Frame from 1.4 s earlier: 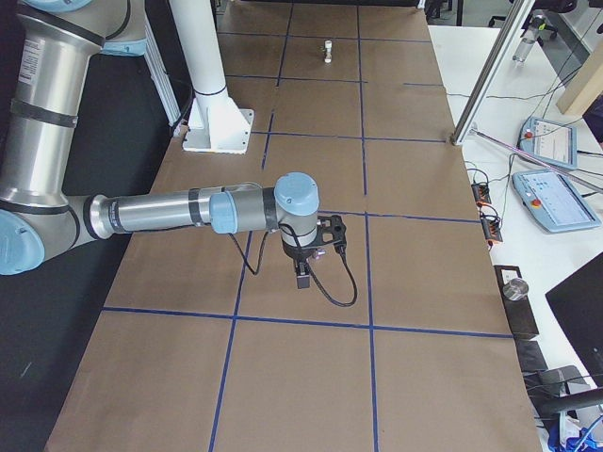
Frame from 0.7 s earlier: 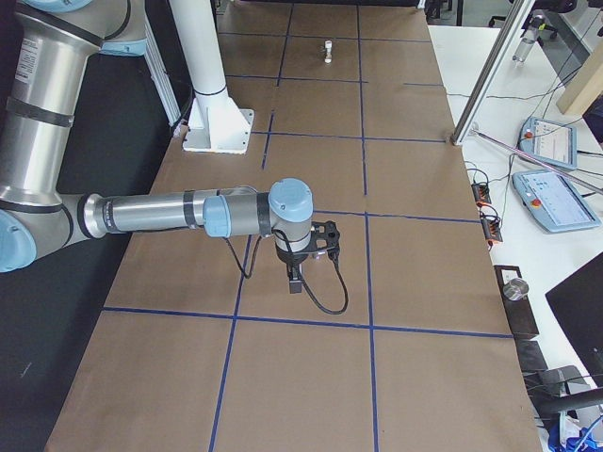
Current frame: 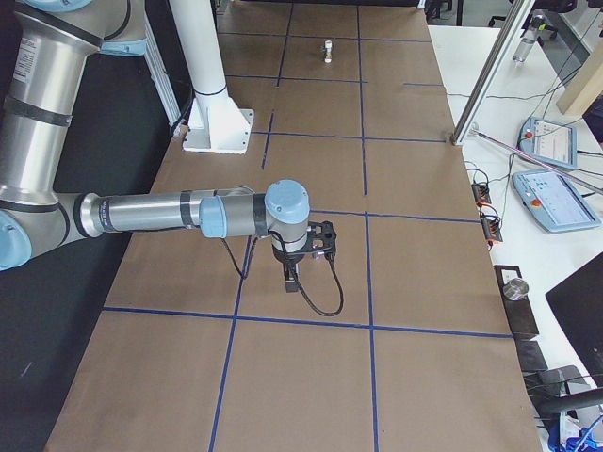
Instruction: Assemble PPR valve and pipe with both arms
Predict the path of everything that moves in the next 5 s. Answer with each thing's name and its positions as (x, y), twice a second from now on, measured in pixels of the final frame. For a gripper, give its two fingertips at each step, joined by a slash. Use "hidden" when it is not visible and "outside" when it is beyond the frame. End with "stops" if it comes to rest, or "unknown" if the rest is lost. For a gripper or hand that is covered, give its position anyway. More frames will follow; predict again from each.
white PPR valve with brass middle: (328, 52) (328, 52) (328, 52) (328, 52) (328, 52) (328, 52) (328, 52) (328, 52) (330, 52) (334, 53) (337, 65)
robot's left gripper: outside outside/(323, 2) (328, 11)/(326, 17) (325, 27)/(325, 34) (325, 39)/(324, 47) (327, 43)/(325, 51) (327, 45)/(326, 52) (328, 45)/(327, 52) (328, 47)/(327, 52) (331, 48)/(330, 51) (340, 57)/(339, 60)

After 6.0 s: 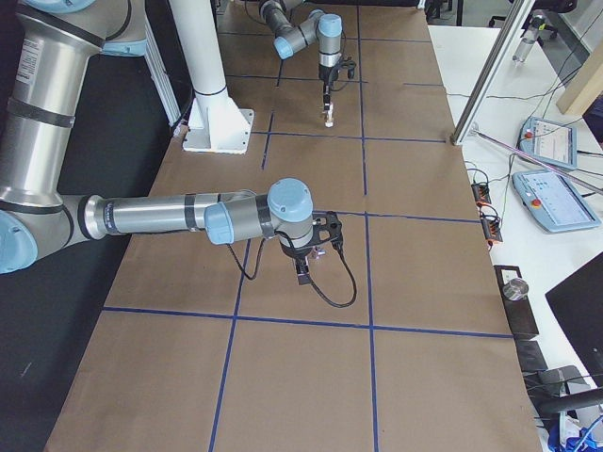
white PPR valve with brass middle: (329, 115) (328, 120) (326, 124) stops
robot's left gripper: (328, 110)/(327, 115) (325, 119)/(325, 123) (325, 120)/(324, 125) (324, 119)/(323, 124) (321, 122)/(320, 127) (320, 119)/(319, 128) (320, 116)/(318, 127) (320, 106)/(318, 116) (314, 86)/(311, 94) (312, 80)/(309, 87) (312, 79)/(309, 87)
robot's right gripper: (298, 247)/(304, 278) (298, 247)/(305, 278) (298, 246)/(305, 276) (298, 246)/(306, 276) (298, 245)/(306, 275) (297, 245)/(305, 275) (297, 245)/(305, 275) (297, 241)/(303, 270) (309, 230)/(312, 256) (321, 231)/(326, 254) (317, 237)/(322, 260)

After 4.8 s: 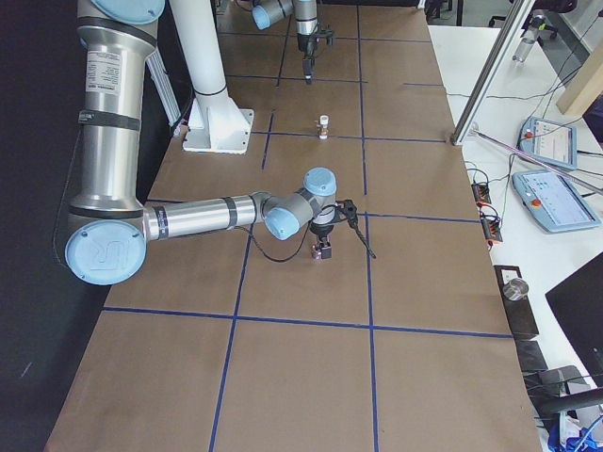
small chrome pipe fitting: (318, 252) (319, 245) (320, 238) (322, 221) (323, 175) (324, 130) (324, 109) stops
robot's right gripper: (319, 235)/(324, 257) (315, 239)/(320, 261) (317, 248)/(319, 255) (319, 216)/(321, 223) (319, 155)/(319, 162) (323, 113)/(321, 119) (330, 102)/(328, 107) (328, 107)/(325, 112) stops

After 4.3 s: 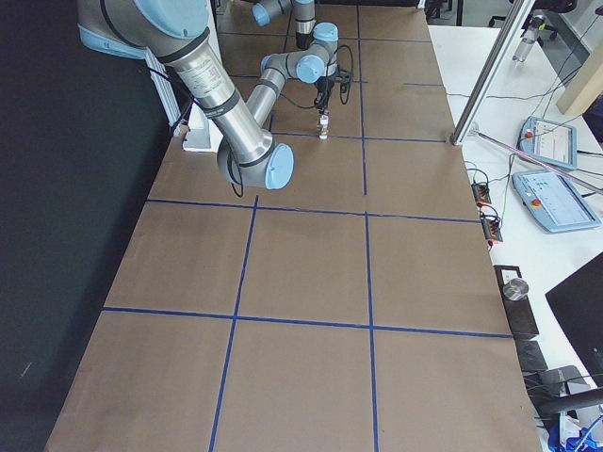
robot's left gripper: (308, 72)/(306, 82) (308, 72)/(306, 81) (308, 72)/(306, 81) (308, 72)/(306, 81) (308, 72)/(306, 81) (308, 72)/(306, 81) (307, 72)/(306, 81) (305, 67)/(303, 77) (305, 51)/(300, 62) (312, 31)/(305, 41) (323, 14)/(316, 22)
robot's right gripper: (324, 110)/(322, 114) (325, 110)/(322, 114) (326, 111)/(323, 115) (326, 112)/(323, 117) (325, 113)/(322, 118) (326, 111)/(322, 118) (327, 104)/(321, 116) (323, 110)/(315, 128) (323, 154)/(319, 174) (317, 211)/(319, 237) (300, 264)/(306, 295)

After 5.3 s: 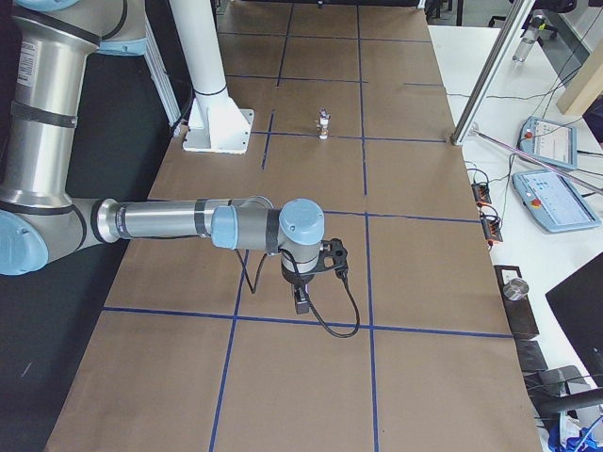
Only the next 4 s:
robot's left gripper: (327, 4)/(321, 9) outside/(320, 2) stops
robot's right gripper: (294, 277)/(300, 309) (299, 272)/(304, 304) (300, 263)/(307, 295) (299, 266)/(305, 298) (298, 269)/(303, 301) (296, 272)/(301, 304) (289, 271)/(293, 304) stops

